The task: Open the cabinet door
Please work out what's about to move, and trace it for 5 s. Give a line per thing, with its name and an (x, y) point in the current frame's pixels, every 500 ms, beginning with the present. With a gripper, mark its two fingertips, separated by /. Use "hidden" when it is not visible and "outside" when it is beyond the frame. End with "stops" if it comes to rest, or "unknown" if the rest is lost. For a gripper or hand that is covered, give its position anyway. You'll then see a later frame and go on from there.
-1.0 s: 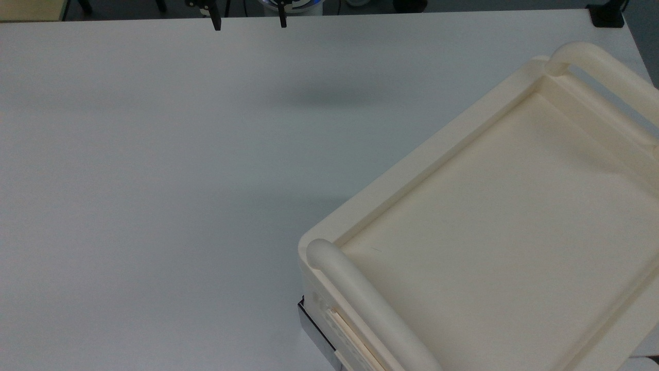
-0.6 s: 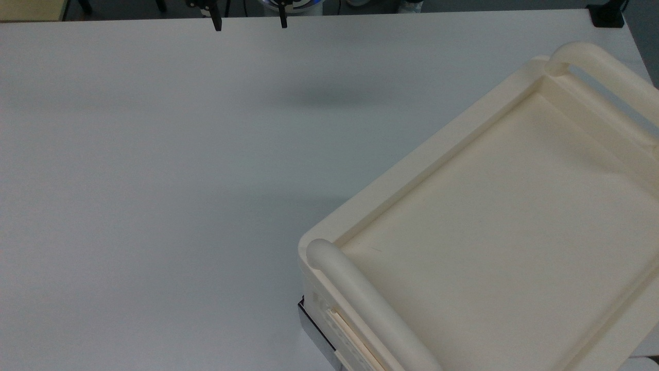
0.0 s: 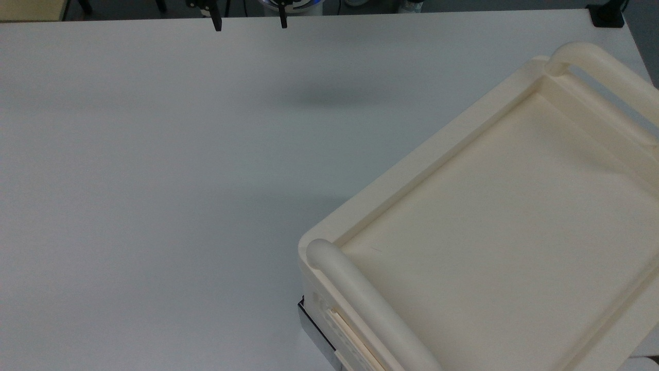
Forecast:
gripper: (226, 35)/(285, 32) (226, 35)/(284, 32) (227, 37)/(286, 28) (253, 37)/(313, 23) (323, 52)/(369, 37) (380, 77)/(408, 66) (427, 103)/(454, 90) (460, 126)/(486, 112) (470, 126)/(486, 117) (474, 124)/(483, 120) (472, 123)/(481, 118)

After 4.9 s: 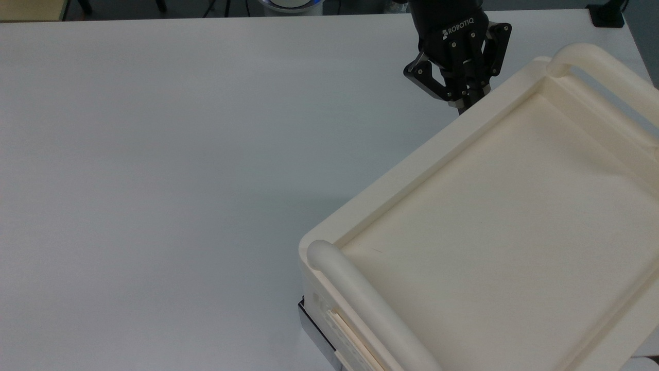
cream cabinet door with copper handle: hidden (397, 179) (392, 176) (371, 165) (332, 156) (289, 162) (264, 175) (252, 182) (252, 181) (254, 179) (256, 178)
gripper: (473, 124)/(482, 119) (461, 116)/(470, 112) (446, 107)/(455, 103) (386, 101)/(409, 91) (287, 87)/(327, 74) (186, 83)/(238, 73) (116, 65)/(179, 61) (105, 22)/(168, 19) (166, 6)/(227, 1) (204, 2)/outside (204, 11)/(263, 4)

